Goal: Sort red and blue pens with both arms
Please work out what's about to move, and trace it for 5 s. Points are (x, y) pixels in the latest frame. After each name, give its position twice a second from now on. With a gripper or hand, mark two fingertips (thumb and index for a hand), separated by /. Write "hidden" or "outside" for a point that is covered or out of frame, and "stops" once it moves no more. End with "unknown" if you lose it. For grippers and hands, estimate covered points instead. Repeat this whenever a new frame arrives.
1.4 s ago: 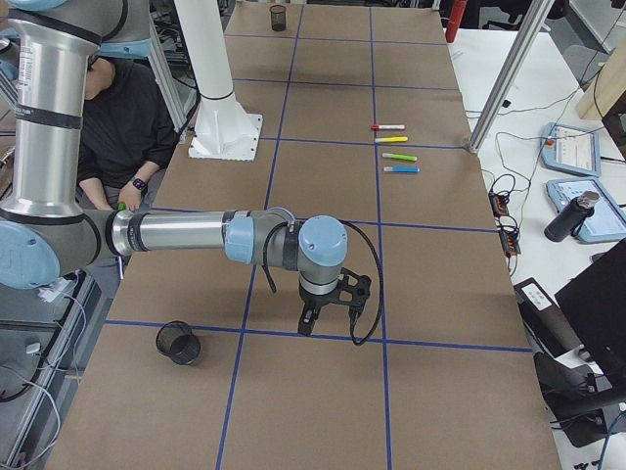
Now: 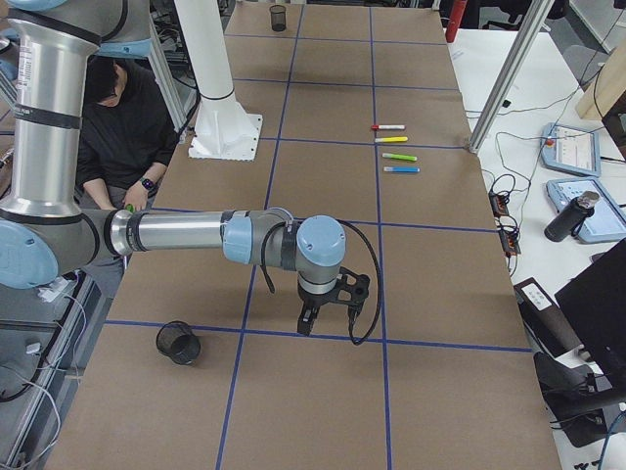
green-handled grabber stick: (125, 243) hidden hidden hidden hidden (108, 255) (107, 257) (107, 261) (107, 263) stops
hand on the left: (119, 212)/(116, 220) (118, 217)/(115, 225) (117, 221)/(113, 230) (115, 225)/(110, 234) (112, 228)/(106, 237) (108, 230)/(102, 241) (106, 231)/(99, 241) (104, 230)/(98, 240) (104, 232)/(99, 241) (105, 235)/(101, 243) (104, 237)/(101, 244)
hand on the right: (126, 206)/(133, 213) outside outside outside outside (127, 197)/(135, 204) (119, 206)/(127, 212) (106, 221)/(112, 227) (102, 230)/(108, 237) (102, 234)/(109, 244) (101, 238)/(108, 249)
robot's left gripper: outside (362, 7)/(359, 14) (389, 28)/(385, 35) (404, 64)/(400, 73) (397, 94)/(397, 105) (391, 114)/(390, 126) (386, 121)/(386, 132) (382, 126)/(382, 135) stops
robot's right gripper: (320, 293)/(309, 327) (344, 268)/(339, 302) (375, 234)/(376, 264) (385, 211)/(386, 236) (387, 182)/(387, 206) stops

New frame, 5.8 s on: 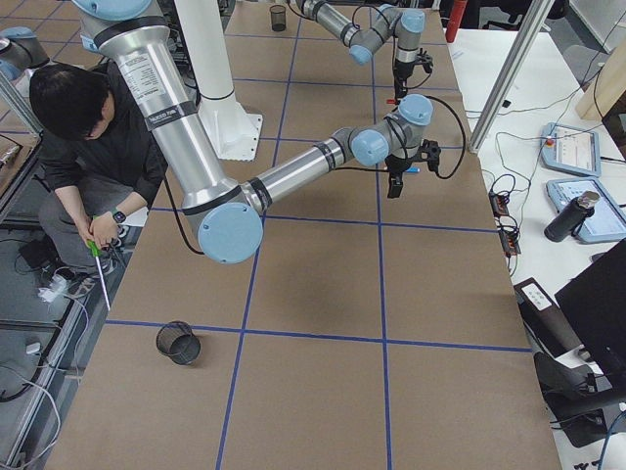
white pen with red cap: (403, 101) (403, 87) (404, 73) (404, 64) stops
green-handled grabber stick: (100, 273) (99, 272) (99, 270) (99, 269) (101, 266) (102, 264) (101, 261) stops
hand on the left: (94, 239)/(90, 248) (94, 239)/(90, 246) (94, 238)/(89, 245) (94, 238)/(89, 244) (95, 236)/(91, 243) (96, 235)/(92, 242) (95, 232)/(92, 240) (95, 229)/(91, 237) stops
robot's left gripper: (395, 105)/(396, 107) (397, 80)/(398, 81) (396, 69)/(396, 71) stops
robot's right gripper: (390, 174)/(391, 197) (402, 156)/(405, 176) (400, 149)/(402, 166) (395, 155)/(397, 171) (393, 162)/(395, 176) (392, 166)/(394, 177) (391, 165)/(392, 176) (391, 166)/(392, 176) (390, 167)/(391, 177) (391, 170)/(391, 174) (396, 159)/(396, 162)

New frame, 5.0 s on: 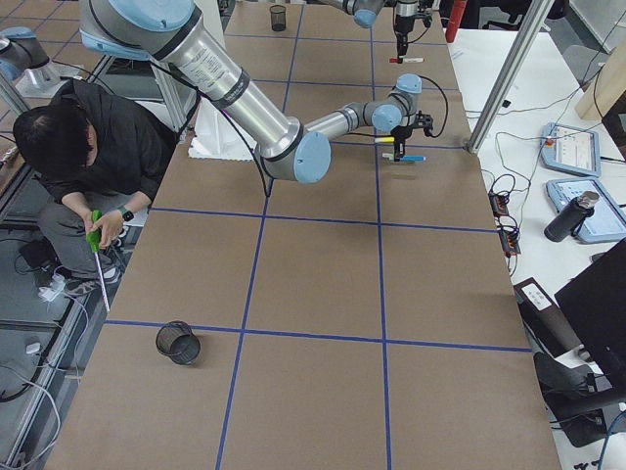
blue pen: (407, 159) (403, 174) (399, 189) (373, 218) (344, 238) (333, 242) (321, 247) (320, 246) (316, 248) (311, 251) (305, 255)
white pen with red cap: (406, 61) (394, 45) (382, 30) (362, 15) hidden hidden hidden hidden hidden hidden (276, 18)
green-handled grabber stick: (99, 259) (99, 260) (99, 260) (102, 259) hidden hidden hidden hidden hidden hidden (118, 259)
robot's left gripper: (398, 64)/(398, 66) (392, 56)/(393, 57) (375, 37)/(375, 39) (343, 11)/(343, 13) outside/(309, 0) outside outside (274, 3)/(277, 4) (270, 6)/(272, 6) (266, 6)/(271, 7) outside/(287, 1)
robot's right gripper: (396, 158)/(397, 161) (401, 152)/(401, 155) (388, 188)/(389, 191) (359, 223)/(361, 227) (321, 241)/(322, 246) (303, 249)/(303, 254) (304, 245)/(304, 250) (305, 244)/(305, 249) (305, 243)/(305, 248) (304, 244)/(305, 249) (290, 251)/(290, 257)

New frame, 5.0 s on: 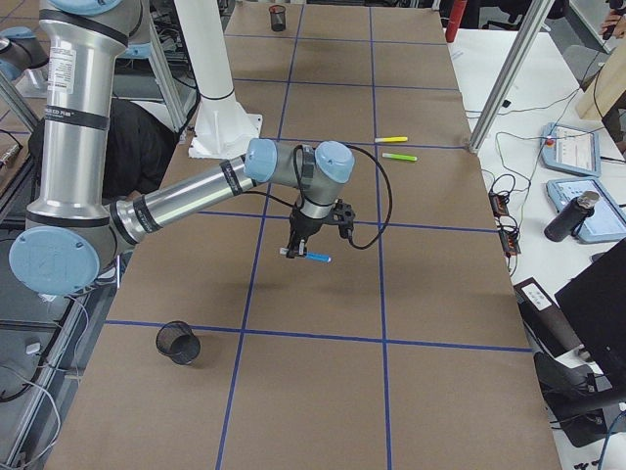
blue pen: (305, 255) (270, 271) (235, 287) (200, 303) (182, 306) (165, 310) (164, 316) (162, 320) hidden (173, 345) (173, 345)
robot's left gripper: outside/(287, 1) outside outside outside outside outside outside outside outside outside outside
robot's right gripper: (290, 252)/(290, 257) (254, 274)/(253, 280) (215, 288)/(214, 294) (185, 295)/(183, 302) (165, 305)/(163, 312) (155, 303)/(152, 309) (150, 308)/(146, 314) (155, 310)/(150, 319) (169, 302)/(149, 336) (211, 301)/(195, 336) (279, 307)/(268, 341)

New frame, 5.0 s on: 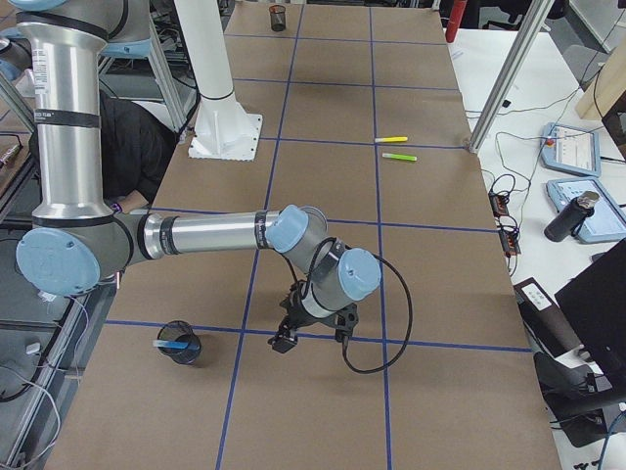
robot's left gripper: outside outside outside/(361, 8) (362, 9)/(361, 17) (357, 4)/(357, 12) outside/(348, 4) outside/(341, 2) stops
robot's right gripper: (280, 307)/(270, 341) (347, 292)/(342, 324) (367, 267)/(366, 298) (365, 269)/(363, 301) (349, 283)/(344, 316) (345, 284)/(339, 317) (343, 286)/(336, 319) (344, 287)/(337, 320) (344, 286)/(337, 319) (345, 282)/(339, 315) (346, 280)/(340, 313)

